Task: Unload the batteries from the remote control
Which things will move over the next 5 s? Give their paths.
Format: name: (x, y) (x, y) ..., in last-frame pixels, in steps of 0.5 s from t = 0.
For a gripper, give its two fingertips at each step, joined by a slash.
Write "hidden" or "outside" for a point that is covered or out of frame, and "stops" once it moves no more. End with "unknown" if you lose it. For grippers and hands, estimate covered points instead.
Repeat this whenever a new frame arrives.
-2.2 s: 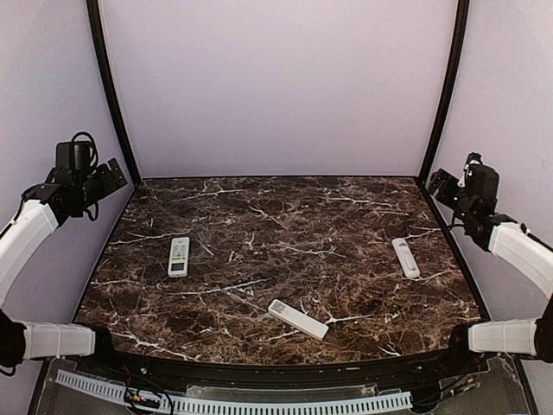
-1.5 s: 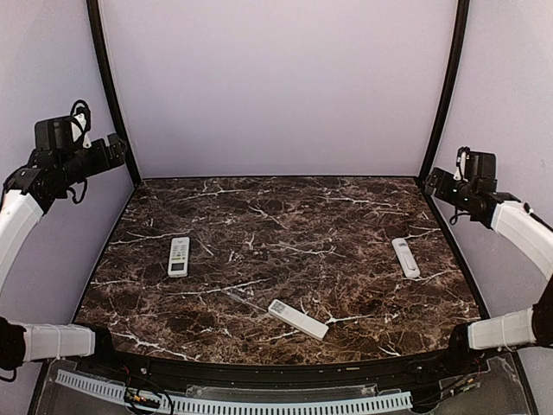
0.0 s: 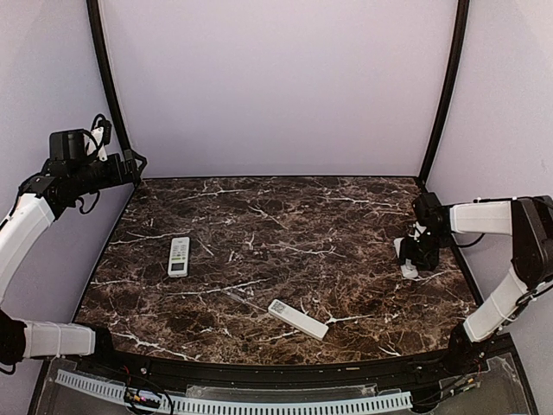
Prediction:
white rounded remote control: (405, 258) (405, 258) (397, 255) (378, 252) (318, 251) (272, 251) (255, 254) (251, 256) (250, 255) (249, 253) (251, 250)
small white battery cover: (408, 265) (407, 265) (399, 263) (381, 260) (322, 258) (279, 259) (263, 262) (260, 264) (259, 264) (258, 262) (261, 259)
robot's left gripper: (118, 168)/(146, 161) (118, 169)/(146, 162) (119, 169)/(147, 162) (125, 178)/(151, 168) (152, 219)/(173, 203) (199, 238)/(216, 220) (231, 248)/(244, 227) (240, 240)/(246, 229) (243, 242)/(249, 233) (245, 245)/(249, 239) (247, 245)/(250, 239)
robot's right gripper: (399, 263)/(418, 267) (399, 266)/(416, 269) (400, 266)/(414, 268) (380, 261)/(394, 262) (319, 263)/(332, 259) (275, 267)/(286, 260) (262, 270)/(271, 262) (258, 271)/(268, 263) (258, 270)/(267, 261) (258, 268)/(267, 260) (257, 269)/(274, 254)

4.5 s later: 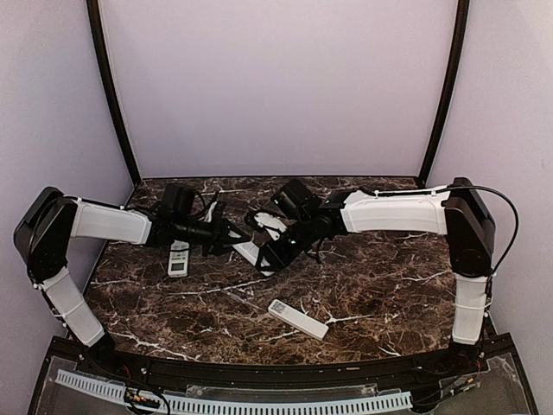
white rounded remote control: (249, 253) (251, 249) (242, 224) (234, 214) (232, 222) (232, 223) (232, 224) (231, 225) (231, 225) (230, 228) (224, 231)
small white battery cover: (258, 262) (261, 259) (252, 234) (245, 224) (243, 235) (242, 236) (242, 237) (241, 237) (240, 237) hidden hidden
robot's left gripper: (245, 245)/(249, 240) (247, 244)/(250, 239) (241, 208)/(243, 202) (230, 209)/(231, 204) (230, 212)/(231, 208) (230, 213)/(231, 210) (229, 214)/(231, 210) (230, 214)/(231, 210) (229, 215)/(231, 211) (228, 216)/(230, 213) (224, 230)/(228, 227)
robot's right gripper: (258, 268)/(267, 259) (258, 268)/(277, 251) (265, 222)/(289, 214) (275, 225)/(298, 213) (260, 244)/(281, 226) (254, 246)/(275, 229) (251, 244)/(273, 228) (251, 246)/(272, 230) (248, 243)/(269, 228) (248, 240)/(269, 226) (249, 224)/(273, 216)

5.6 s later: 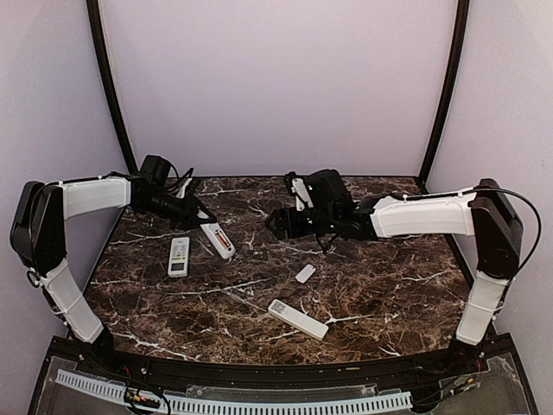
white rounded remote control: (215, 234) (217, 229) (185, 199) (182, 200) (186, 202) (189, 204) (193, 206) (226, 243) (251, 267) (251, 269) (252, 272)
thin clear screwdriver: (245, 301) (245, 301) (245, 301) (245, 301) (250, 287) (256, 273) (261, 258) (282, 250) (296, 248) (296, 248) (297, 241)
robot's left gripper: (211, 224)/(215, 220) (213, 217)/(217, 215) (181, 189)/(185, 186) (177, 190)/(181, 187) (177, 190)/(181, 187) (177, 190)/(181, 187) (186, 194)/(190, 192) (234, 235)/(238, 234) (251, 256)/(255, 255) (249, 255)/(259, 254) (225, 243)/(247, 245)
robot's right gripper: (268, 223)/(292, 218) (268, 223)/(290, 216) (245, 274)/(260, 263) (229, 293)/(240, 281) (230, 302)/(237, 293) (232, 296)/(234, 294) (248, 253)/(251, 252) (280, 243)/(283, 242) (288, 236)/(291, 236) (287, 235)/(290, 235) (291, 229)/(294, 228)

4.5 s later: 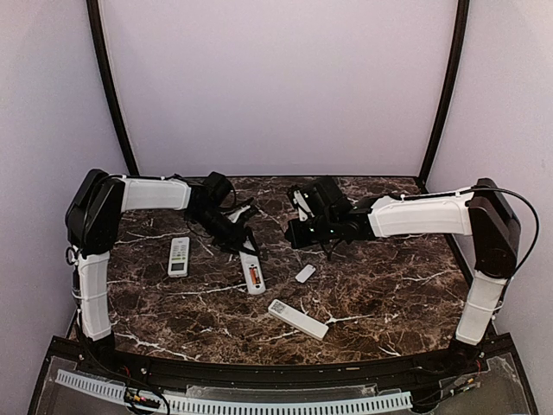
thin clear screwdriver: (296, 248) (297, 243) (293, 209) (290, 197) (288, 191) (288, 192) (281, 193) (267, 200) (266, 223) (271, 241) (272, 246)
robot's left gripper: (249, 255)/(258, 254) (227, 244)/(249, 246) (237, 199)/(259, 189) (276, 213)/(288, 202) (290, 209)/(296, 202) (295, 208)/(297, 206) (294, 211)/(295, 210) (269, 211)/(270, 211) (262, 238)/(262, 239) (269, 261)/(269, 261) (270, 263)/(269, 264)
robot's right gripper: (287, 235)/(290, 235) (291, 230)/(294, 230) (290, 197)/(293, 197) (285, 180)/(288, 180) (283, 181)/(286, 181) (283, 181)/(286, 181) (284, 176)/(312, 180) (314, 163)/(343, 164) (296, 205)/(310, 200) (287, 220)/(291, 218) (282, 228)/(283, 228)

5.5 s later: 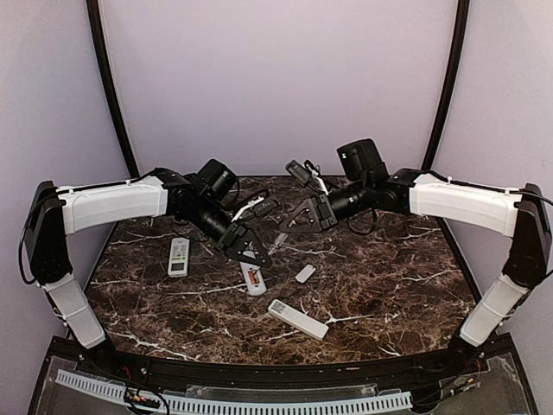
thin clear screwdriver: (272, 246) (276, 245) (272, 254) (269, 260) (266, 262) (264, 261) (263, 260) (264, 259) (264, 258) (266, 256) (282, 244)
robot's left gripper: (270, 264)/(269, 264) (251, 229)/(259, 235) (236, 223)/(253, 222) (236, 237)/(254, 236) (234, 248)/(252, 247) (236, 253)/(250, 252) (238, 257)/(252, 256) (243, 260)/(253, 259) (244, 260)/(253, 260) (245, 261)/(254, 260) (238, 251)/(257, 252)
robot's right gripper: (281, 230)/(281, 230) (291, 220)/(293, 220) (283, 231)/(285, 230) (271, 249)/(274, 248) (267, 253)/(270, 251) (264, 252)/(267, 251) (263, 249)/(266, 248) (263, 248)/(266, 247) (270, 246)/(273, 247) (272, 244)/(275, 244) (290, 227)/(293, 228)

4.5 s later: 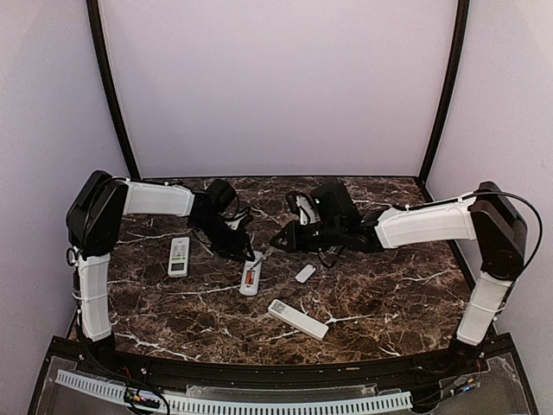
thin clear screwdriver: (266, 255) (283, 243) (297, 237) (298, 237) (298, 237) (298, 237) (298, 237) (298, 235) (298, 235) (298, 235) (296, 240)
robot's left gripper: (245, 261)/(254, 260) (237, 250)/(257, 251) (242, 237)/(268, 243) (238, 244)/(264, 254) (229, 244)/(255, 257) (220, 252)/(245, 267) (220, 248)/(246, 261) (236, 262)/(257, 272) (235, 272)/(251, 283) (236, 277)/(249, 286) (237, 278)/(247, 287)
robot's right gripper: (272, 242)/(275, 243) (291, 226)/(294, 226) (303, 227)/(307, 227) (305, 227)/(308, 227) (305, 227)/(308, 227) (306, 227)/(309, 227) (305, 226)/(308, 227) (305, 224)/(308, 225) (306, 224)/(309, 224) (306, 224)/(309, 224) (304, 229)/(307, 229)

